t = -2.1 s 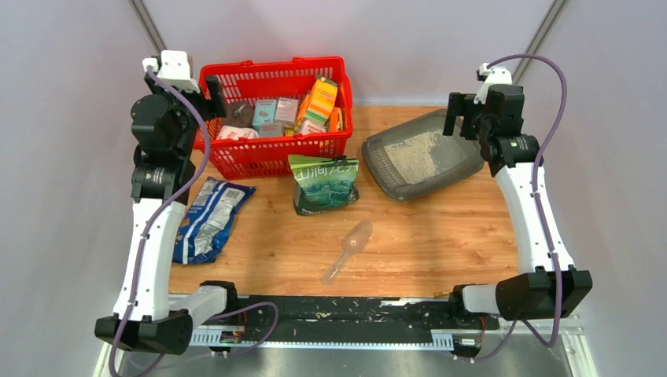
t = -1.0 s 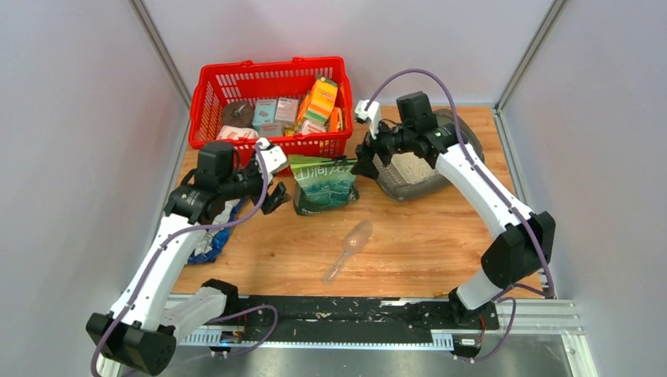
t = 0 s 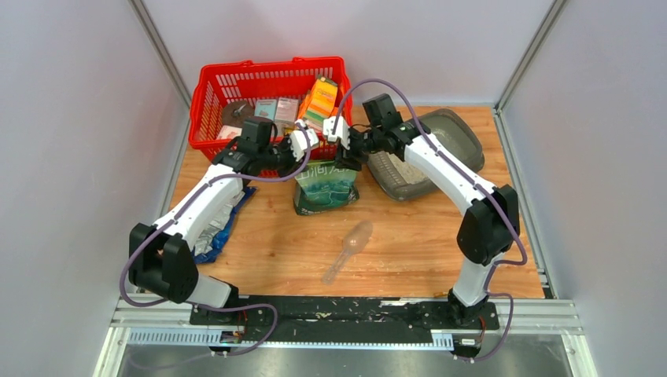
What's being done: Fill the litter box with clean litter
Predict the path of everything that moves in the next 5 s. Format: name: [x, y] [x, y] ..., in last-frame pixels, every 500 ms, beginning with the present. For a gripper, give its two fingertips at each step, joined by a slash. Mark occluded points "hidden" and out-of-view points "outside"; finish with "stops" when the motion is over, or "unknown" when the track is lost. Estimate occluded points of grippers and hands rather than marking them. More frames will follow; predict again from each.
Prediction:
green litter bag: [326, 186] [326, 186] [325, 185] [325, 184] [324, 184] [323, 185] [324, 185] [323, 184] [323, 180] [318, 184] [312, 185]
black bag clip: [341, 161] [347, 163] [391, 182] [404, 244] stops
robot's left gripper: [307, 165]/[308, 169] [308, 168]/[308, 168] [308, 167]/[308, 167] [307, 156]/[311, 166] [287, 164]/[299, 177] [282, 163]/[295, 164] [288, 162]/[300, 160] [285, 162]/[297, 156] [305, 161]/[305, 161] [302, 161]/[302, 161] [295, 146]/[302, 155]
robot's right gripper: [336, 167]/[336, 153] [336, 158]/[336, 156] [387, 194]/[387, 191] [403, 246]/[402, 243] [402, 238]/[399, 212] [357, 176]/[370, 161] [340, 159]/[350, 156] [337, 154]/[345, 153] [338, 157]/[346, 156] [353, 141]/[364, 138] [351, 147]/[362, 143]

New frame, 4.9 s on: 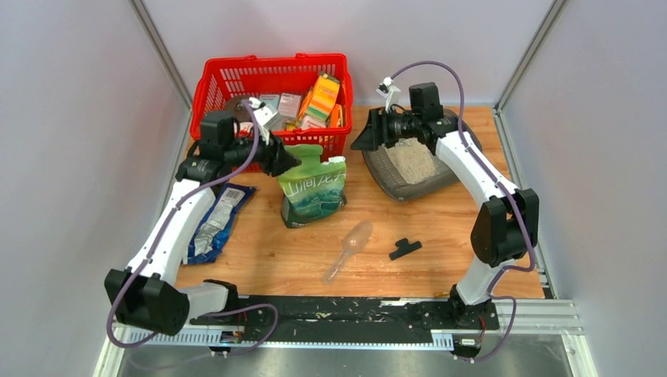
robot's left gripper: [294, 152]/[302, 161] [298, 141]/[304, 148] [302, 155]/[302, 155] [299, 156]/[299, 156] [302, 159]/[302, 159] [303, 160]/[303, 160] [305, 160]/[305, 160] [301, 146]/[301, 146] [302, 132]/[304, 140] [302, 131]/[306, 147] [308, 157]/[308, 157]
robot's right gripper: [352, 147]/[362, 143] [350, 149]/[361, 145] [343, 147]/[355, 143] [337, 153]/[348, 149] [329, 165]/[343, 157] [344, 156]/[363, 149] [343, 159]/[346, 157] [348, 155]/[348, 155] [342, 153]/[359, 148] [341, 163]/[357, 157] [347, 159]/[360, 155]

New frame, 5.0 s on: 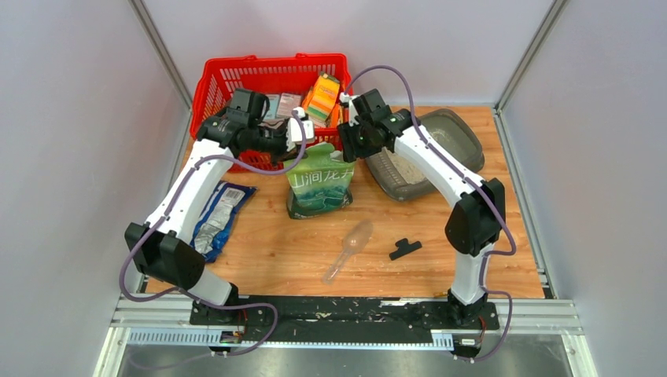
green litter bag: [319, 180] [319, 173] [323, 171] stops
robot's left gripper: [308, 157]/[308, 157] [304, 139]/[304, 139] [310, 137]/[310, 137] [311, 138]/[311, 138] [298, 111]/[306, 128] [317, 218]/[319, 241] [321, 237]/[333, 254] [345, 220]/[361, 236] [353, 231]/[365, 241] [354, 231]/[364, 243] [375, 160]/[375, 161]
robot's right gripper: [347, 159]/[360, 154] [355, 152]/[355, 152] [356, 148]/[356, 148] [357, 145]/[367, 137] [357, 131]/[382, 114] [393, 165]/[420, 150] [408, 173]/[438, 157] [421, 175]/[453, 164] [428, 179]/[461, 168] [426, 177]/[458, 168] [419, 167]/[449, 158]

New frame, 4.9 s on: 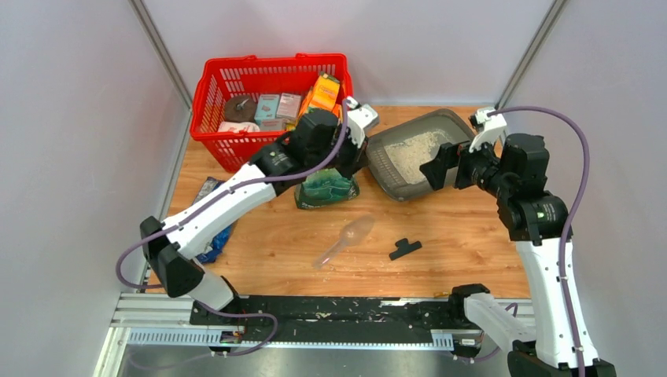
clear plastic scoop: [346, 240] [346, 240] [344, 240] [341, 242] [340, 243] [358, 159] [352, 107] [349, 105] [346, 111] [355, 131] [354, 143]
robot's left gripper: [373, 165]/[373, 165] [359, 217]/[366, 232] [356, 223]/[362, 238] [351, 227]/[361, 244] [352, 234]/[360, 248] [356, 119]/[370, 131] [346, 84]/[363, 86] [338, 85]/[354, 83] [329, 94]/[344, 97] [298, 118]/[311, 135] [316, 140]/[323, 155]
robot's right gripper: [421, 167]/[451, 157] [421, 178]/[451, 169] [424, 185]/[455, 175] [425, 185]/[456, 175] [424, 184]/[454, 174] [410, 170]/[435, 157] [361, 151]/[380, 131] [345, 140]/[360, 128] [359, 131]/[363, 126] [384, 126]/[387, 120] [378, 133]/[378, 128]

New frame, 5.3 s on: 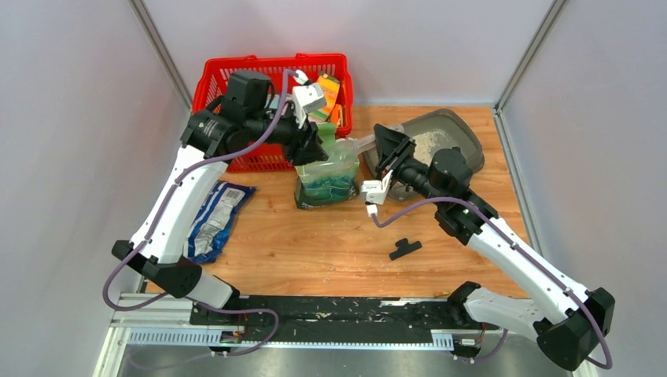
clear plastic scoop: [351, 149] [349, 154] [344, 159] [338, 151] [341, 141] [344, 143] [345, 145] [348, 142] [373, 111] [376, 106] [367, 118]
robot's left gripper: [324, 144]/[329, 157] [329, 147]/[332, 154] [332, 156]/[332, 156] [322, 154]/[322, 154] [326, 142]/[326, 142] [336, 141]/[336, 141] [337, 143]/[337, 143] [337, 140]/[337, 140] [324, 117]/[334, 139] [321, 136]/[326, 152] [322, 147]/[322, 147]
robot's right gripper: [373, 134]/[373, 129] [369, 139]/[369, 134] [368, 146]/[369, 132] [387, 103]/[416, 76] [376, 127]/[388, 121] [360, 122]/[370, 119] [356, 123]/[363, 121] [356, 124]/[359, 122] [393, 78]/[398, 77] [382, 90]/[386, 88] [365, 113]/[369, 111]

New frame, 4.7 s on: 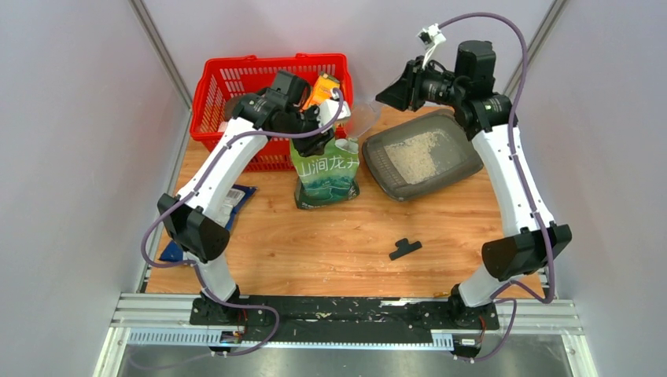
clear plastic scoop: [372, 110] [364, 122] [359, 134] [360, 134] [361, 133] [365, 137] [362, 139] [362, 140] [355, 150] [345, 161] [338, 168]
robot's right gripper: [377, 97]/[381, 94] [364, 112]/[368, 109] [352, 128]/[356, 124] [356, 127]/[361, 124] [358, 124]/[364, 123] [360, 130]/[366, 128] [351, 135]/[357, 133] [357, 132]/[363, 131] [352, 149]/[357, 148] [347, 156]/[353, 155] [342, 165]/[348, 164]

